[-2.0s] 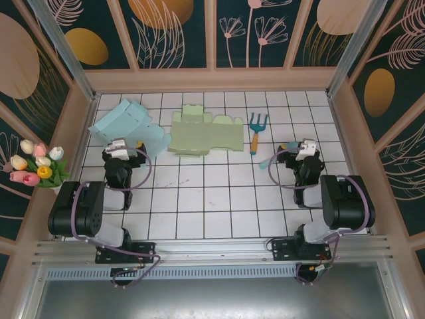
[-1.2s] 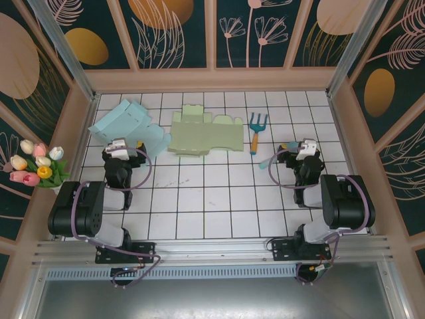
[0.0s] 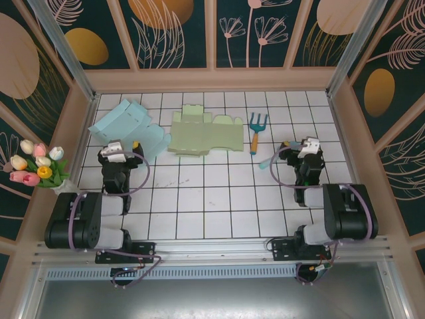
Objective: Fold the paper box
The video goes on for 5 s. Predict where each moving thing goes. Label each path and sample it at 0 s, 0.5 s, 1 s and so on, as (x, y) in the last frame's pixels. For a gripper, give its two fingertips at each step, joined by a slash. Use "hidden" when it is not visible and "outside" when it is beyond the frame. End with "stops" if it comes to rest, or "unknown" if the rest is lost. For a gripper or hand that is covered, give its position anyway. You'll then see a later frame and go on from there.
green paper box blank: (203, 133) (203, 133) (203, 133) (203, 133) (203, 133) (204, 133) (208, 134) (206, 126) (214, 141) (216, 153) (216, 152)
robot's left gripper: (110, 147)/(134, 143) (98, 145)/(118, 133) (141, 149)/(154, 137) (165, 150)/(173, 140) (171, 157)/(179, 146) (175, 156)/(181, 147) (179, 158)/(181, 154) (175, 140)/(175, 140) (168, 154)/(169, 154) (171, 158)/(171, 158) (171, 158)/(171, 159)
robot's right gripper: (288, 142)/(310, 146) (292, 128)/(314, 136) (237, 128)/(260, 125) (227, 147)/(248, 142) (225, 149)/(246, 144) (226, 152)/(247, 147) (229, 153)/(250, 148) (235, 145)/(258, 141) (245, 141)/(262, 136) (244, 143)/(258, 136) (246, 146)/(248, 145)

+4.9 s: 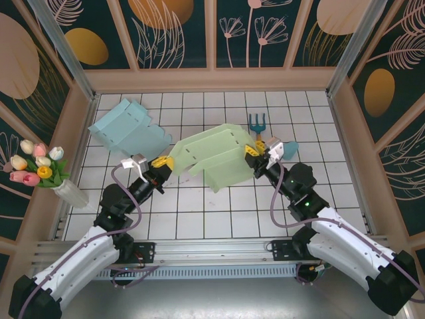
green paper box blank: (215, 155) (221, 142) (221, 152) (221, 161) (218, 164) (215, 165) (213, 166) (210, 167) stops
robot's left gripper: (171, 158)/(171, 159) (160, 151)/(170, 155) (151, 149)/(164, 148) (162, 154)/(176, 150) (176, 134)/(190, 133) (174, 138)/(186, 137) (176, 155)/(184, 154) (179, 149)/(180, 149) (175, 152)/(176, 152) stops
robot's right gripper: (246, 146)/(251, 143) (253, 144)/(254, 144) (256, 148)/(257, 148) (246, 155)/(246, 155) (242, 156)/(243, 156) (239, 156)/(240, 156) (239, 156)/(240, 156) (238, 145)/(247, 143) (223, 138)/(229, 125) (221, 135)/(224, 124) (224, 138)/(226, 132)

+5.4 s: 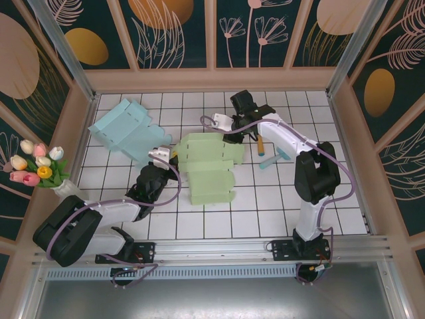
robot's left gripper: (175, 153)/(175, 153) (169, 151)/(176, 152) (163, 122)/(173, 120) (176, 110)/(185, 107) (188, 117)/(195, 114) (191, 129)/(198, 124) (193, 132)/(200, 126) (180, 133)/(189, 128) (177, 153)/(189, 151) (174, 148)/(188, 146) (178, 147)/(191, 146)

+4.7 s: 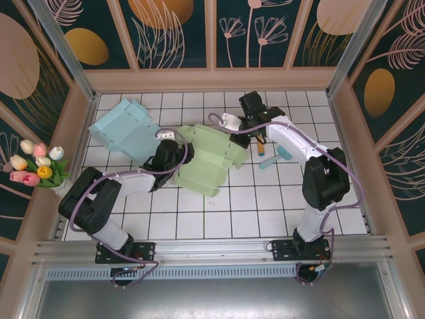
green paper box blank: (209, 158) (208, 158) (209, 159) (218, 163) (224, 165) (227, 165) (230, 164) stops
robot's left gripper: (174, 148)/(189, 146) (182, 146)/(194, 146) (194, 148)/(204, 149) (162, 148)/(174, 146) (165, 152)/(176, 151) (174, 155)/(184, 156) (176, 159)/(184, 161) (180, 160)/(189, 162) (186, 156)/(194, 159) (193, 157)/(201, 160) (197, 156)/(204, 159)
robot's right gripper: (232, 138)/(232, 138) (232, 138)/(232, 138) (232, 139)/(232, 139) (239, 141)/(239, 141) (241, 142)/(241, 141) (243, 144)/(243, 144) (242, 140)/(242, 139) stops

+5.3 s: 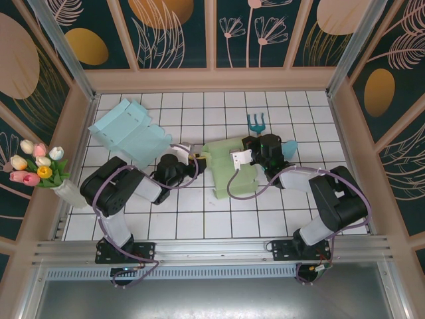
green paper box blank: (231, 165) (231, 165) (229, 164) (229, 164) (227, 164) (222, 163) (220, 163) stops
robot's left gripper: (199, 156)/(206, 158) (200, 155)/(206, 157) (199, 152)/(205, 153) (206, 153)/(212, 154) (202, 149)/(208, 150) (200, 146)/(203, 146) (196, 144)/(198, 144) (196, 144)/(199, 144) (195, 147)/(199, 146) stops
robot's right gripper: (243, 140)/(243, 140) (243, 140)/(243, 140) (243, 140)/(243, 139) (242, 140)/(242, 139) (240, 140)/(240, 139) (238, 140)/(238, 140) (234, 140)/(234, 139) stops

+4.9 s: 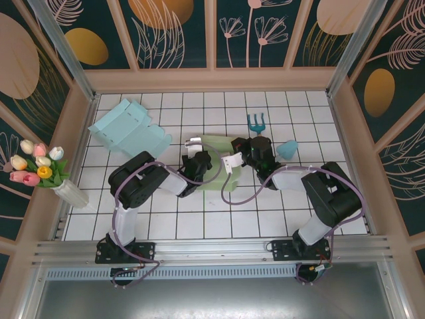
robot's left gripper: (195, 147)/(197, 147) (187, 148)/(197, 148) (186, 147)/(197, 147) (191, 145)/(202, 146) (194, 152)/(205, 154) (198, 145)/(209, 147) (196, 145)/(200, 145) (193, 145)/(199, 145) (191, 144)/(202, 145) (195, 144)/(204, 145) (197, 144)/(198, 144)

